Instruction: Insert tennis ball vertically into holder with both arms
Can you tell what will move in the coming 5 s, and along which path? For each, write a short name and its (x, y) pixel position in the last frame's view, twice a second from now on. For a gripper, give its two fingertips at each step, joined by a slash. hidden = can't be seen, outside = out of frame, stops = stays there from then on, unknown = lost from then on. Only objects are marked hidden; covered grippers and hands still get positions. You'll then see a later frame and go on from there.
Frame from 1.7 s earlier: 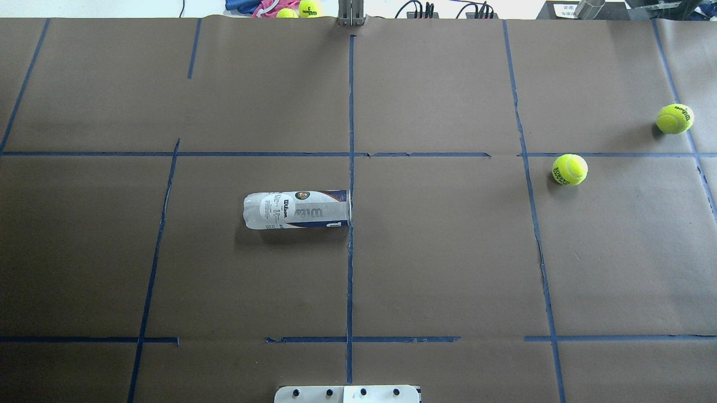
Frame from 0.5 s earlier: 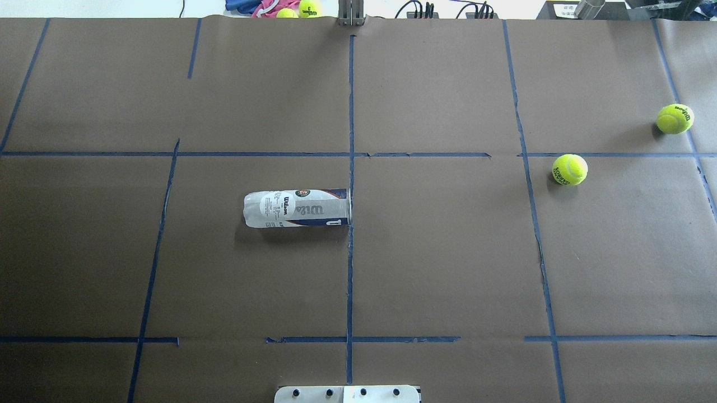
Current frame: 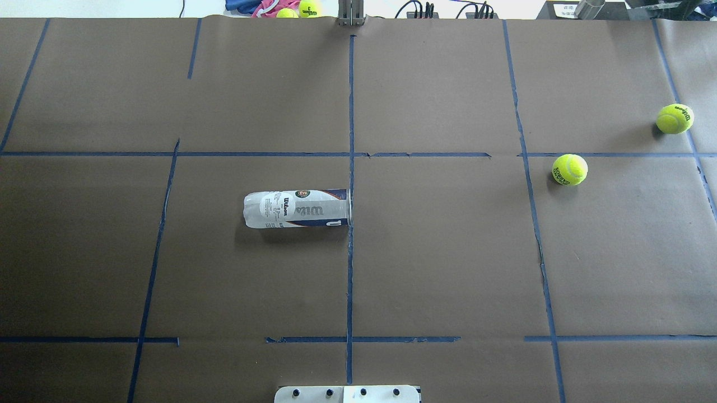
robot's left gripper: outside outside (16, 147)/(44, 173) (188, 142)/(208, 180) (300, 152)/(314, 195) (337, 161)/(342, 203) (341, 183)/(343, 225) (339, 183)/(341, 224) (333, 187)/(335, 227) (330, 192)/(333, 229) (338, 184)/(340, 213)

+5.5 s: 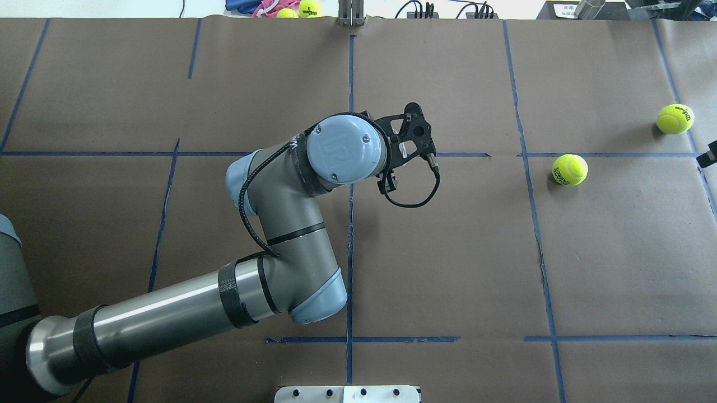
clear tennis ball can: hidden (389, 132) (367, 133) (360, 149) (357, 158) (357, 158) (357, 162) (354, 174) (355, 178) stops
yellow tennis ball: (569, 170) (569, 170) (569, 170) (569, 170) (569, 170) (569, 170) (560, 165) (521, 142) (478, 126) (419, 136) (373, 132)
robot's left gripper: (378, 138)/(388, 166) (396, 101)/(417, 126) (366, 99)/(391, 125) (356, 119)/(382, 143) (354, 128)/(380, 152) (354, 128)/(380, 152) (352, 132)/(378, 156) (349, 145)/(375, 169) (348, 150)/(376, 174) (345, 153)/(374, 178) (345, 156)/(374, 181)
robot's right gripper: (696, 162)/outside (605, 139)/(645, 132) (560, 144)/(601, 134) (558, 148)/(599, 138) (554, 161)/(593, 151) (550, 174)/(585, 164) (545, 170)/(571, 162) (503, 143)/(530, 139) (457, 122)/(489, 125) (398, 131)/(432, 138) (353, 126)/(388, 135)

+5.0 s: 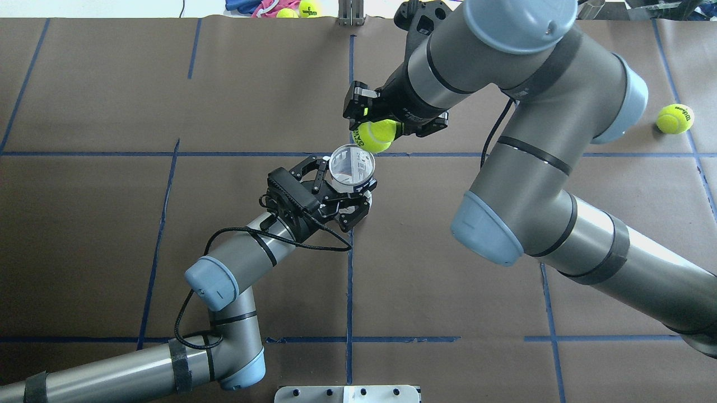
yellow tennis ball: (374, 132) (357, 141) (353, 161) (354, 196) stops
yellow tennis ball: (674, 119) (674, 119) (674, 119) (674, 119) (674, 119) hidden (674, 119) (674, 119) (674, 119) (674, 118) (658, 107)
robot's right gripper: (354, 126)/(390, 135) (335, 137)/(371, 144) (330, 143)/(369, 151) (325, 139)/(377, 149) (412, 104)/(460, 110) (550, 74)/(594, 67) (636, 76)/(678, 66) (660, 98)/(701, 87) (657, 114)/(696, 102) (655, 124)/(693, 111) (643, 109)/(669, 101)

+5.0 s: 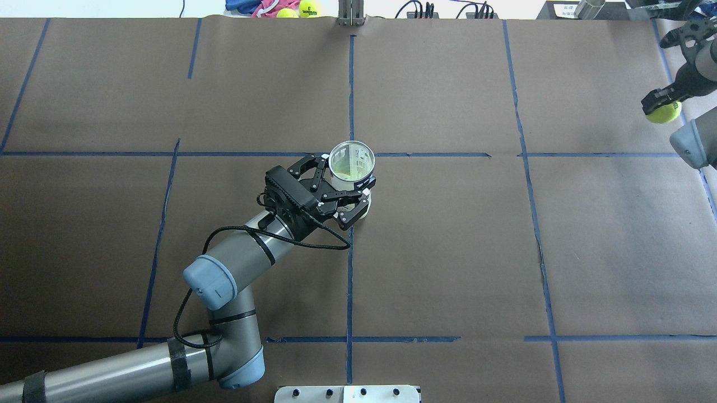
yellow tennis ball: (663, 107) (559, 105) (451, 124) (366, 140) (351, 147) (352, 157) (353, 184) stops
robot's left gripper: (344, 153)/(373, 178) (345, 154)/(374, 179) (345, 155)/(374, 179) (346, 155)/(375, 180) (345, 155)/(374, 180) (346, 155)/(374, 180) (346, 156)/(375, 181) (344, 152)/(378, 180) (340, 141)/(377, 173) (323, 116)/(362, 148) (251, 79)/(291, 103)
robot's right gripper: (645, 111)/(672, 102) (543, 100)/(572, 102) (412, 119)/(444, 131) (344, 131)/(377, 146) (334, 136)/(367, 151) (333, 137)/(368, 152) (330, 127)/(379, 149) (356, 100)/(403, 124) (371, 86)/(417, 110) (407, 77)/(453, 97) (473, 70)/(518, 80)

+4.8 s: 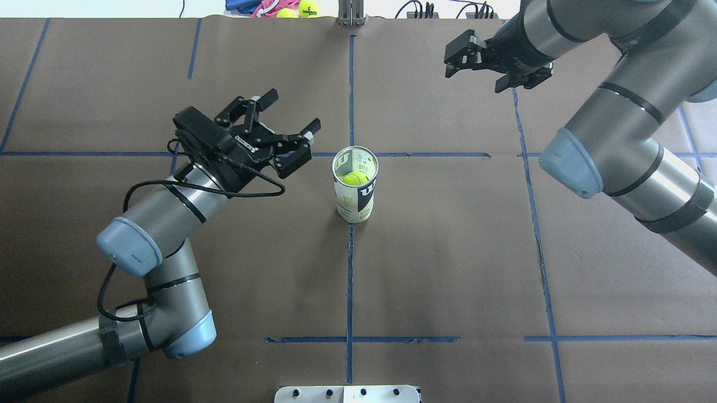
robot's left gripper: (281, 94)/(321, 122) (198, 56)/(238, 77) (84, 40)/(123, 53) outside/(2, 45) outside outside outside outside outside outside outside
robot's right gripper: (447, 73)/(492, 87) (511, 65)/(556, 70) (590, 53)/(633, 53) (663, 53)/(705, 52) (705, 89)/outside outside outside stops

